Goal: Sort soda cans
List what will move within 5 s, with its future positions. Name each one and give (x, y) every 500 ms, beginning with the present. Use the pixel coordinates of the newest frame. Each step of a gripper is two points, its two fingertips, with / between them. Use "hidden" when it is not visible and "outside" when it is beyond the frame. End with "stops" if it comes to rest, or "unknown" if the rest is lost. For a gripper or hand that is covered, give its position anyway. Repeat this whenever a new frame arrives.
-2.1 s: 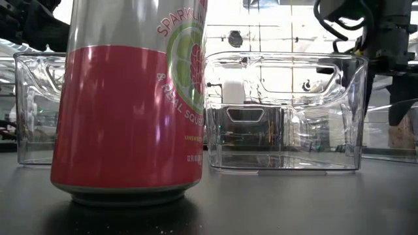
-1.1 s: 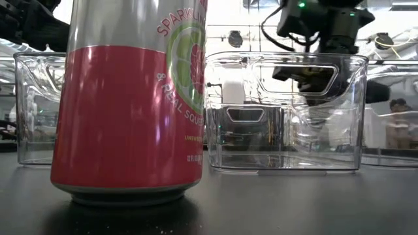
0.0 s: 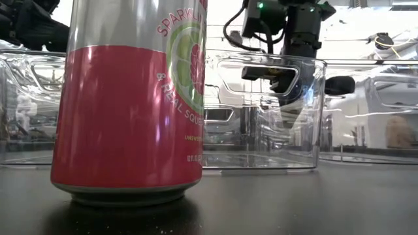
right gripper: (283, 127)/(290, 129) (281, 124)/(288, 126) (278, 124)/(284, 126) (298, 86)/(305, 90) (323, 39)/(331, 46) outside outside outside outside outside outside

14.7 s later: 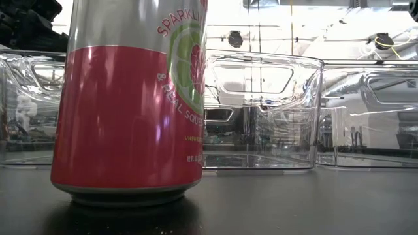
orange and silver soda can: (414, 8) (379, 27) (350, 56) (336, 90) (335, 108) (331, 117) (331, 119) (332, 119) (333, 121) stops
right gripper: outside outside (345, 45)/(363, 48) (326, 84)/(343, 82) (324, 103)/(343, 99) (321, 111)/(341, 107) (321, 112)/(341, 109) (321, 114)/(342, 110) (321, 114)/(344, 110) (319, 114)/(344, 109) (308, 98)/(336, 98)

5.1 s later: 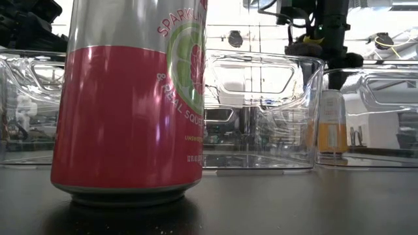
right gripper: (306, 95)/(335, 95) (317, 60)/(342, 68) (329, 25)/(349, 40) (345, 15)/(366, 28) (362, 5)/(383, 15) (350, 8)/(362, 13) outside outside outside outside outside

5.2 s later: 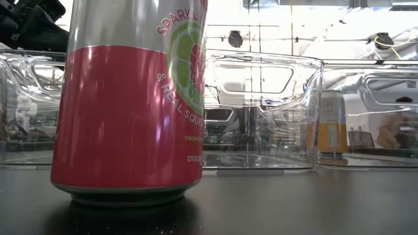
pink and silver soda can: hidden hidden (388, 17) (278, 31) (245, 88) (240, 117) (236, 120) stops
right gripper: outside outside outside (277, 12)/(293, 21) (239, 74)/(258, 78) (232, 108)/(250, 104) (227, 106)/(249, 103) (226, 105)/(250, 102) (226, 104)/(251, 101) (227, 81)/(250, 87) (227, 63)/(249, 76)

